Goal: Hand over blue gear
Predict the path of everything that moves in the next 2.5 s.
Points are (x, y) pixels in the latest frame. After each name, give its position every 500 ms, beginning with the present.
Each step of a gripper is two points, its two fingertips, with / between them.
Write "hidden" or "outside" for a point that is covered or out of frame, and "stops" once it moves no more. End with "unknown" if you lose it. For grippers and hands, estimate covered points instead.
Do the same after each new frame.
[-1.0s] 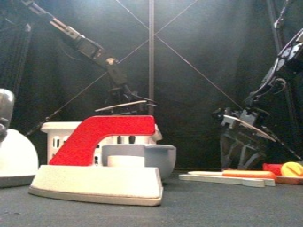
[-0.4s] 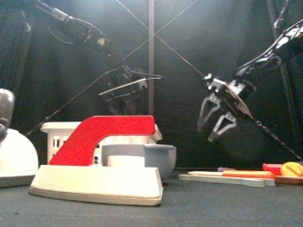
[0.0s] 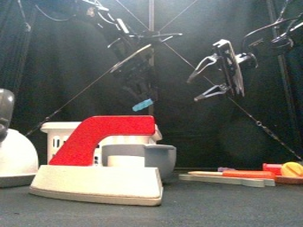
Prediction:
blue gear: (143, 105) (151, 99) (153, 101) (155, 101) (156, 101) (159, 104)
left gripper: (142, 102)/(147, 100) (149, 97)/(155, 94) (152, 98)/(157, 95) (154, 98)/(159, 95) (155, 98)/(161, 95) (157, 100)/(162, 97)
right gripper: (188, 82)/(195, 100) (173, 83)/(181, 102) (163, 85)/(171, 104) (157, 88)/(164, 108) (157, 91)/(161, 108) (160, 95)/(162, 103)

